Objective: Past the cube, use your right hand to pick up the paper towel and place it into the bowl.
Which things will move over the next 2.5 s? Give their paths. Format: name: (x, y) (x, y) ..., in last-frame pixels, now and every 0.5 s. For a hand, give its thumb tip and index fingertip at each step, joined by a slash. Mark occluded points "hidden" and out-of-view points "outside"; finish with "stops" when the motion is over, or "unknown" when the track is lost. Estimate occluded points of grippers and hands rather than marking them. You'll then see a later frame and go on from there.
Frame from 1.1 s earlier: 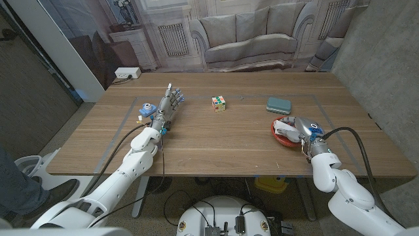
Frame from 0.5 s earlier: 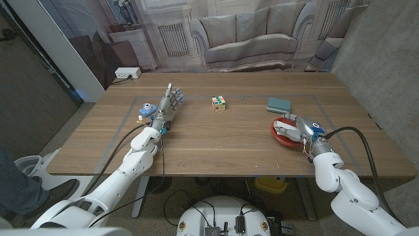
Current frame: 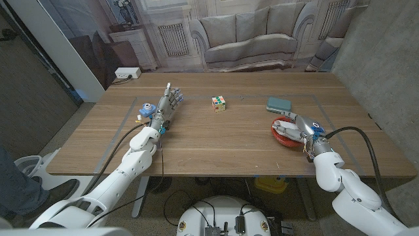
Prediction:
right hand: (272, 126)/(280, 113) (271, 125)/(281, 111) (270, 123)/(281, 110) (269, 120)/(279, 107) (268, 116)/(279, 102) (268, 113)/(278, 98)

